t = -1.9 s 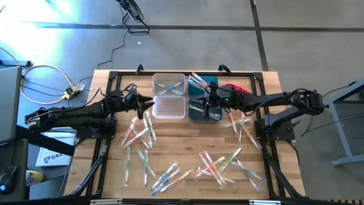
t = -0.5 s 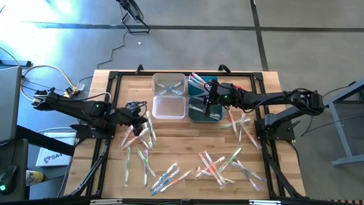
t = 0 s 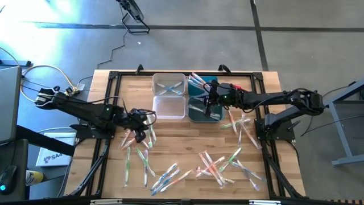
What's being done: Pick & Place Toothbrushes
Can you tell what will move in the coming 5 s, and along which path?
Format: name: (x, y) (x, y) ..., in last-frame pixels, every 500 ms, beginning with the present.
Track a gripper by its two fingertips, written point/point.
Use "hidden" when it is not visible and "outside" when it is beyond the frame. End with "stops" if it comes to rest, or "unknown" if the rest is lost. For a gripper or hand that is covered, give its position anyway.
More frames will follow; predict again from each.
robot's left gripper: (149, 128)/(149, 128) (147, 137)/(147, 137) (146, 143)/(146, 143) (150, 147)/(150, 147) (150, 149)/(150, 149) (145, 152)/(149, 154) (142, 160)/(147, 162) (141, 162)/(146, 164) (141, 158)/(146, 159) (141, 153)/(146, 154) (141, 154)/(146, 156)
robot's right gripper: (195, 98)/(195, 98) (196, 99)/(196, 99) (193, 100)/(193, 100) (193, 103)/(193, 103) (194, 106)/(194, 106) stops

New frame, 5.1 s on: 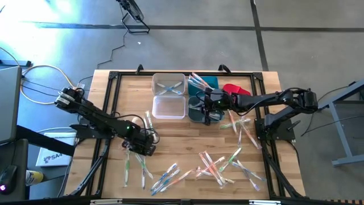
wrapped purple toothbrush: (143, 170) (143, 170) (142, 170) (140, 169) (138, 169) (139, 165) (146, 159) (155, 150) (159, 141) (162, 122) (164, 110)
wrapped green toothbrush: (142, 163) (142, 163) (142, 162) (141, 161) (141, 160) (143, 158) (146, 156) (144, 156) stops
robot's left gripper: (141, 154)/(146, 156) (141, 154)/(146, 156) (143, 154)/(145, 154) (145, 154)/(146, 154) (149, 155)/(150, 156) (152, 152)/(153, 153) (161, 149)/(161, 149) (167, 140)/(167, 141) (168, 130)/(169, 131) (170, 109)/(171, 110) (170, 93)/(171, 95)
robot's right gripper: (193, 108)/(193, 108) (193, 108)/(193, 108) (193, 108)/(193, 108) (193, 108)/(193, 108) (193, 108)/(193, 108) (193, 108)/(193, 108) (194, 107)/(194, 107) (202, 102)/(202, 102) (207, 100)/(207, 100) stops

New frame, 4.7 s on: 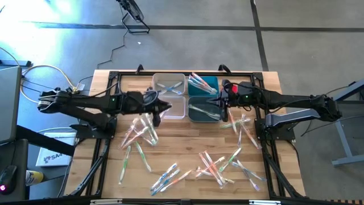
wrapped purple toothbrush: (163, 113) (164, 107) (166, 106) (167, 107) stops
robot's left gripper: (171, 103)/(171, 104) (171, 92)/(171, 93) (178, 96)/(178, 97) (177, 99)/(178, 100) (178, 99)/(178, 100) (177, 98)/(179, 101) (177, 98)/(179, 102) (179, 101)/(179, 101) (172, 103)/(172, 104) (160, 104)/(160, 104) (150, 109)/(150, 109)
robot's right gripper: (207, 102)/(207, 102) (208, 102)/(208, 102) (208, 102)/(208, 102) (209, 103)/(209, 103) (209, 103)/(209, 103) (209, 104)/(209, 103) (209, 104)/(209, 104) (210, 101)/(210, 101) (213, 100)/(213, 100) (221, 98)/(221, 98) (224, 100)/(224, 100)

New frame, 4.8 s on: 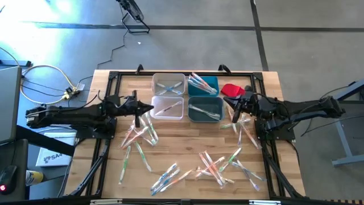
robot's right gripper: (224, 98)/(224, 98) (223, 106)/(223, 106) (221, 109)/(221, 109) (216, 106)/(216, 106) (214, 116)/(214, 116) (226, 135)/(226, 135) (231, 145)/(231, 145) (248, 161)/(248, 161) (251, 166)/(253, 165) (255, 173)/(259, 169) (255, 179)/(258, 175)

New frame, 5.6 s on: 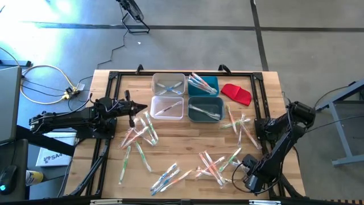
wrapped blue toothbrush: (248, 171) (249, 170) (250, 169) (251, 169) (251, 163) (244, 147) (235, 128) (238, 118) (241, 108) (229, 110) (220, 108)
robot's left gripper: (148, 106)/(148, 106) (148, 106)/(148, 106) (148, 106)/(148, 106) (148, 106)/(148, 106) (148, 106)/(148, 106) (148, 106)/(148, 106) (147, 104)/(147, 104) (145, 98)/(145, 98) (146, 100)/(146, 100) (146, 100)/(146, 100) (151, 103)/(151, 103)
robot's right gripper: (254, 174)/(258, 170) (253, 173)/(257, 169) (253, 172)/(255, 170) (254, 172)/(255, 171) (257, 168)/(258, 168) (248, 152)/(248, 152) (233, 131)/(234, 130) (233, 115)/(234, 115) (239, 106)/(240, 105) (225, 113)/(226, 112) (218, 108)/(218, 108)

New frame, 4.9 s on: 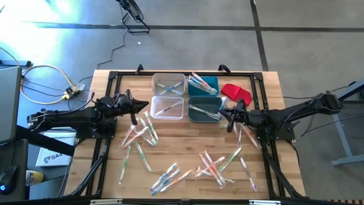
wrapped blue toothbrush: (221, 109) (215, 105) (208, 104) (199, 104) (193, 104) stops
robot's left gripper: (150, 103)/(150, 103) (158, 103)/(158, 103) (167, 104)/(167, 104) (174, 105)/(174, 105) (174, 105)/(174, 105) (176, 103)/(176, 103) (176, 100)/(176, 102) (177, 98)/(177, 104) (190, 101)/(189, 107) (195, 101)/(195, 107) (197, 104)/(197, 107)
robot's right gripper: (219, 110)/(219, 110) (212, 106)/(212, 105) (206, 105)/(206, 104) (195, 106)/(195, 106) (191, 107)/(191, 107) stops

